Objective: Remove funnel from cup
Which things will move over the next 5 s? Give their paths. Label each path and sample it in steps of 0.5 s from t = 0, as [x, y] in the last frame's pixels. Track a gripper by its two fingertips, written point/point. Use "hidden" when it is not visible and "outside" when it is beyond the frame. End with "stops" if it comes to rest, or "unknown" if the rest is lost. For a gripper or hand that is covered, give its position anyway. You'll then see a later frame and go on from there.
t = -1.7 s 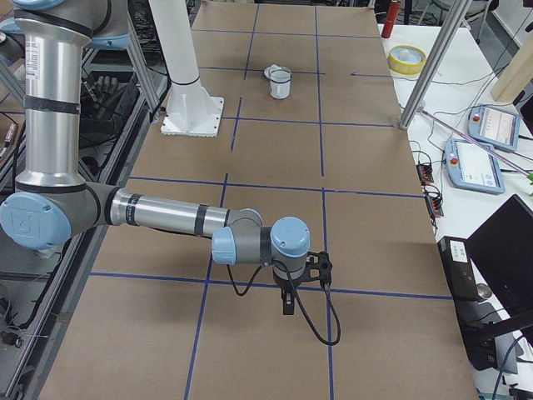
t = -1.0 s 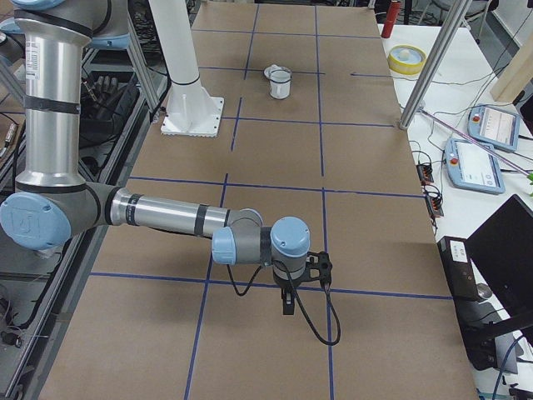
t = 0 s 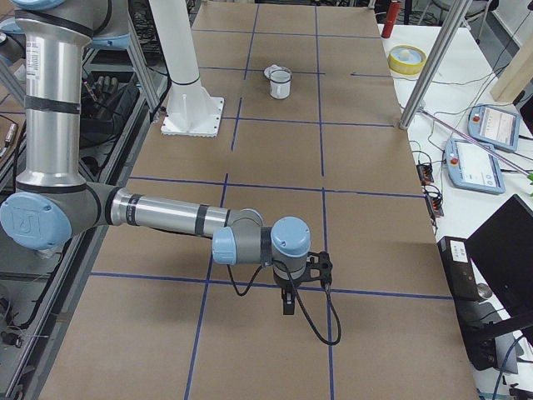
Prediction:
clear glass funnel: [280, 75] [280, 75] [280, 75] [280, 75] [280, 75] [287, 73] [304, 67] [322, 62] [332, 71] [342, 80] [350, 88]
robot's left gripper: [325, 7]/[317, 13] [306, 41]/[302, 47] [285, 66]/[283, 73] [280, 77]/[278, 85] [279, 82]/[279, 85] [283, 74]/[283, 75] [300, 50]/[300, 51] [330, 59]/[331, 59] [355, 71]/[356, 70] [356, 80]/[356, 80] [351, 82]/[357, 79]

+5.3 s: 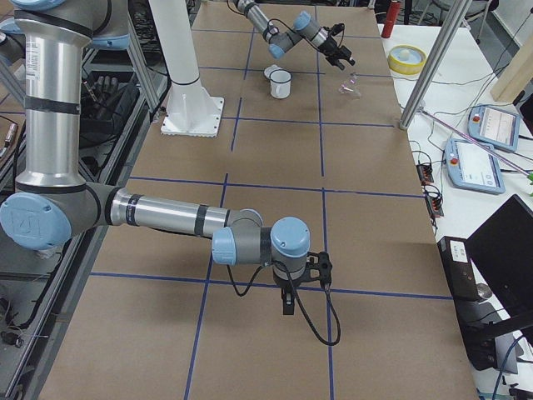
white lid with knob: [274, 72] [274, 72] [274, 72] [274, 72] [274, 72] [274, 72] [274, 72] [274, 72] [274, 69] [273, 59] [275, 61]
robot's left gripper: [345, 74]/[353, 70] [322, 54]/[324, 56] [300, 48]/[297, 55] [286, 59]/[282, 68] [279, 65]/[275, 75] [278, 67]/[274, 75] [277, 69]/[274, 75] [275, 70]/[273, 75] [274, 71]/[273, 75] [273, 59]/[271, 62] [275, 51]/[273, 54]

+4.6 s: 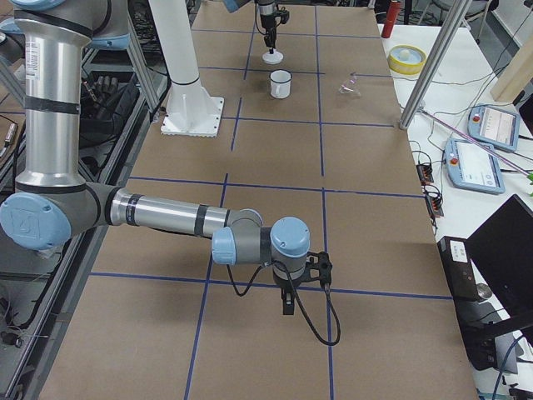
white lid with knob: [272, 57] [276, 62] [279, 67] [280, 70] stops
robot's left gripper: [273, 55]/[271, 57] [276, 53]/[274, 56] [280, 64]/[279, 67] [280, 70]/[279, 73] [280, 71]/[280, 75] [282, 73]/[281, 77] [282, 69]/[281, 77] [288, 55]/[284, 63] [304, 22]/[298, 29] [300, 4]/[297, 10] outside/[286, 2]

